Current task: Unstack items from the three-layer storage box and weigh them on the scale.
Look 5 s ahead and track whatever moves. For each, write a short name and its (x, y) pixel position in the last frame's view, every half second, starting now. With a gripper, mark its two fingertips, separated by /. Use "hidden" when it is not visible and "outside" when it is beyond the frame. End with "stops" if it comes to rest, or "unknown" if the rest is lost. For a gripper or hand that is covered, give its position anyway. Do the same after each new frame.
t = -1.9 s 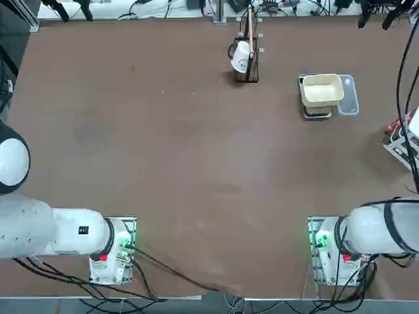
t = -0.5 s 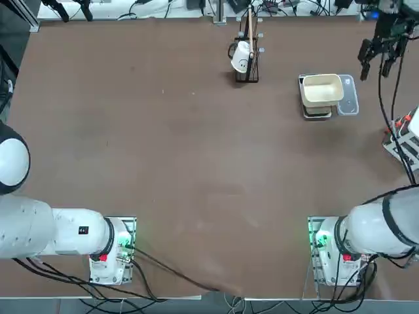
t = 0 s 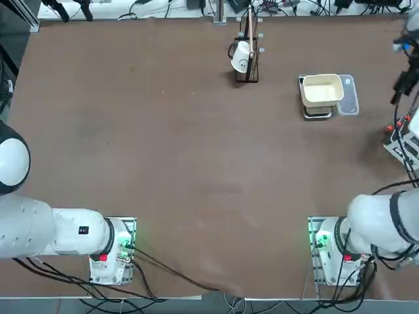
right gripper: (392, 103)/(405, 96) (395, 114)/(401, 110) (394, 119)/(398, 115) (396, 122)/(400, 118) (397, 124)/(401, 121) stops

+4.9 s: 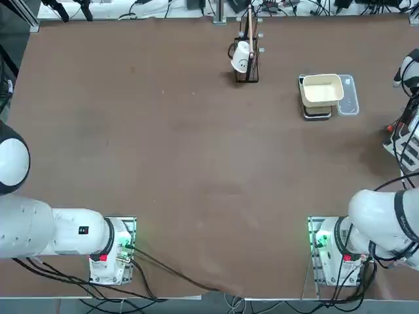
clear drawer with red knob: (417, 127) (416, 126) (409, 119) (400, 112) (397, 109) stops
right gripper: (400, 124)/(404, 122) (399, 122)/(403, 120) (391, 112)/(395, 111) (381, 101)/(385, 101) (378, 101)/(382, 101) (380, 94)/(383, 93) (393, 98)/(396, 97) (397, 105)/(402, 104) (390, 111)/(395, 109) (389, 113)/(395, 112) (389, 114)/(394, 114)

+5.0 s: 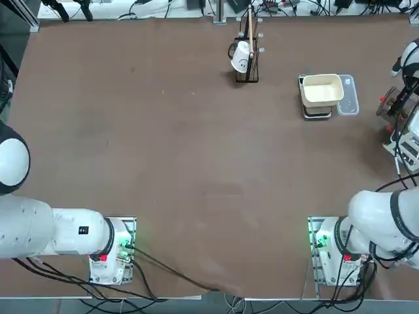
clear drawer with red knob: (397, 109) (397, 109) (397, 109) (397, 109) (397, 109) (397, 109) (397, 109) (397, 109) (401, 113) (411, 122) (417, 127)
brown toy animal: (396, 109) (402, 105) (393, 81) (345, 78) (322, 92) (318, 92) stops
right gripper: (389, 114)/(394, 114) (396, 110)/(401, 109) (384, 80)/(388, 79) (337, 75)/(343, 75) (321, 83)/(334, 82) (342, 82)/(355, 77) (355, 93)/(363, 90) (367, 104)/(371, 103) (380, 110)/(383, 110) (392, 120)/(395, 120) (398, 123)/(401, 123)

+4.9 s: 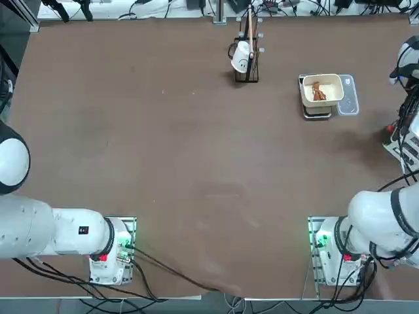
clear drawer with red knob: (402, 135) (402, 135) (402, 135) (402, 135) (402, 135) (402, 135) (402, 135) (402, 135) (402, 135) (401, 133) (392, 120)
right gripper: (399, 124)/(403, 124) (394, 121)/(397, 121) (389, 119)/(392, 119) (387, 122)/(391, 122) (392, 127)/(396, 127) (392, 129)/(397, 129) (392, 130)/(397, 130) (393, 130)/(397, 130) (392, 129)/(396, 129) (390, 127)/(393, 127) (376, 114)/(379, 113)

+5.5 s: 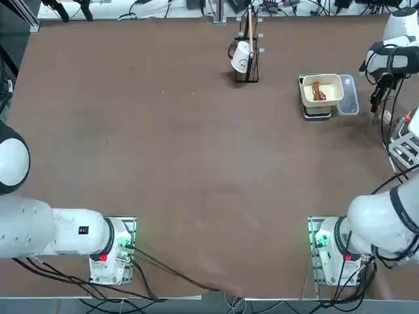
round cream-colored item: (385, 117) (385, 117) (385, 117) (385, 117) (385, 117) (385, 117) (385, 116) (384, 115) (389, 109) (386, 98) (360, 82)
right gripper: (372, 112)/(375, 112) (378, 105)/(381, 105) (381, 105)/(385, 106) (380, 111)/(386, 113) (379, 116)/(388, 120) (379, 119)/(388, 123) (379, 118)/(387, 122) (379, 117)/(386, 122) (385, 110)/(392, 116) (383, 100)/(390, 104) (357, 88)/(367, 84)

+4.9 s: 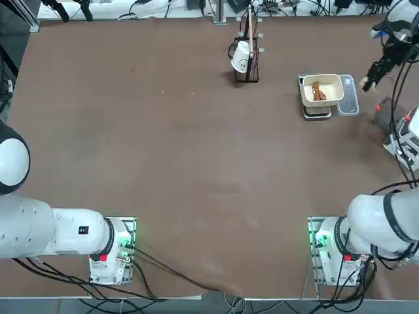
clear drawer with red knob: (390, 116) (390, 116) (390, 116) (390, 116) (390, 116) (390, 116) (392, 121) (398, 130) (401, 134) stops
round cream-colored item: (367, 84) (340, 78) (331, 84) (327, 90) stops
right gripper: (365, 90)/(374, 85) (335, 82)/(346, 82) (329, 82)/(343, 84) (341, 85)/(356, 83) (357, 96)/(368, 91) (365, 110)/(369, 109) (375, 118)/(378, 118) (383, 126)/(386, 125) (389, 132)/(393, 132) (386, 127)/(390, 127) (380, 119)/(384, 119)

